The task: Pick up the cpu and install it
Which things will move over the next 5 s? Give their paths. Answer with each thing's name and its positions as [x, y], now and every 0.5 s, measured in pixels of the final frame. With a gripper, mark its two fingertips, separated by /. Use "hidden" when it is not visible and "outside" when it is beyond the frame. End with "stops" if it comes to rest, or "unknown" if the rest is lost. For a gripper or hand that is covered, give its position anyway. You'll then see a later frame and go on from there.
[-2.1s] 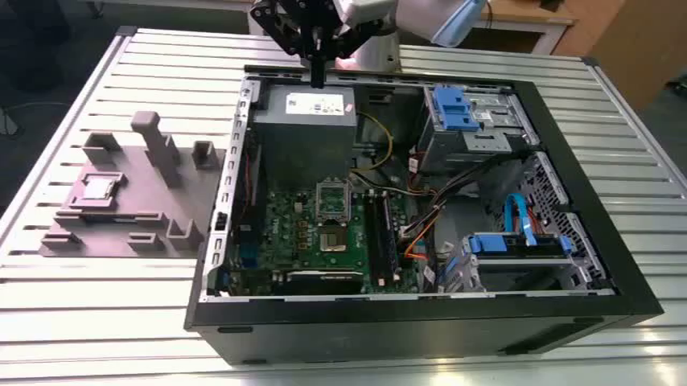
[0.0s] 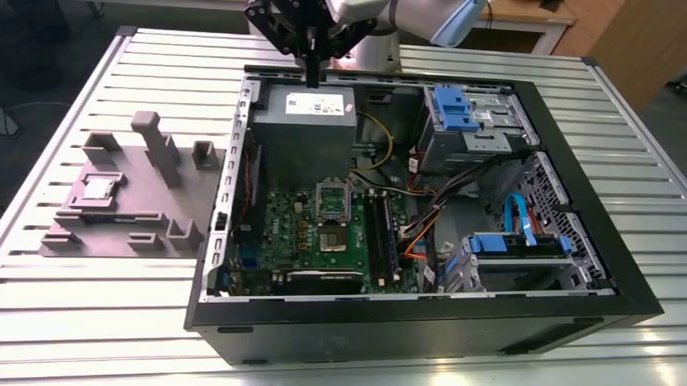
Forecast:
gripper: [314, 84]/[314, 84] [313, 84]/[313, 84] [312, 84]/[311, 84] [309, 84]/[309, 84] [307, 84]/[307, 84] [306, 84]/[306, 84] [305, 84]/[305, 84] [305, 84]/[304, 84] [303, 83]/[303, 83] [298, 83]/[297, 83] [297, 83]/[296, 83]

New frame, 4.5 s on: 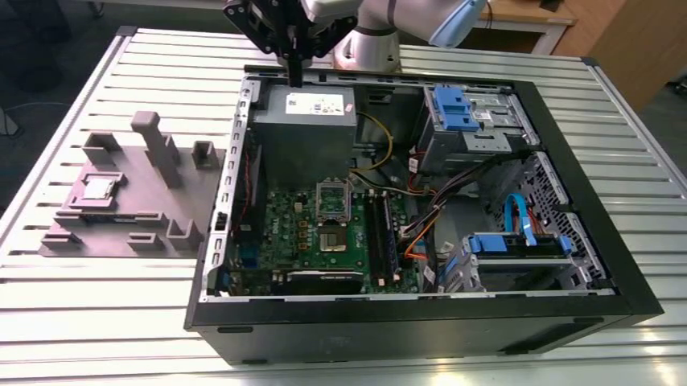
gripper: [298, 83]/[297, 83] [297, 83]/[296, 83] [285, 83]/[285, 83] [284, 83]/[284, 83] [283, 83]/[283, 83] [282, 83]/[282, 83] [281, 83]/[281, 83] [280, 83]/[280, 83] [277, 83]/[276, 83] stops

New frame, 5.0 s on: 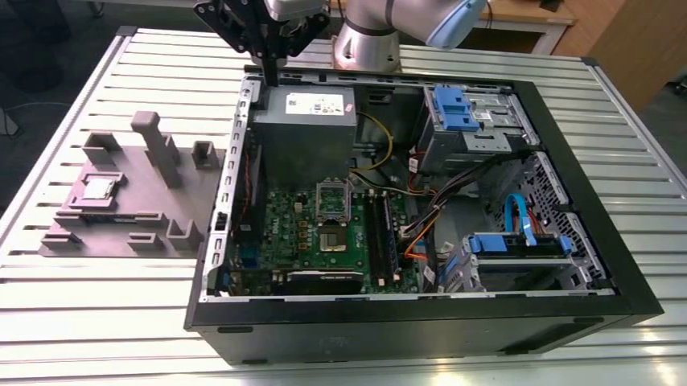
gripper: [274, 83]/[274, 83] [273, 83]/[272, 83] [265, 83]/[265, 83] [264, 83]/[264, 83] [263, 83]/[263, 83] [261, 83]/[260, 82] stops

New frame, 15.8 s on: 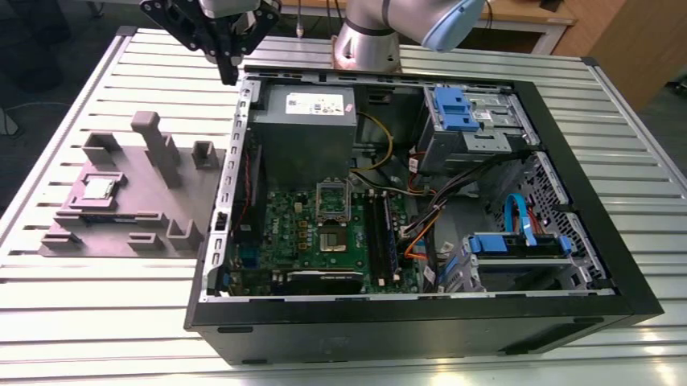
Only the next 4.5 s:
gripper: [232, 82]/[231, 82] [230, 82]/[230, 82] [229, 82]/[228, 82] [227, 82]/[227, 82] [226, 82]/[225, 82] [224, 82]/[224, 82] [222, 82]/[222, 82] [220, 82]/[220, 82] stops

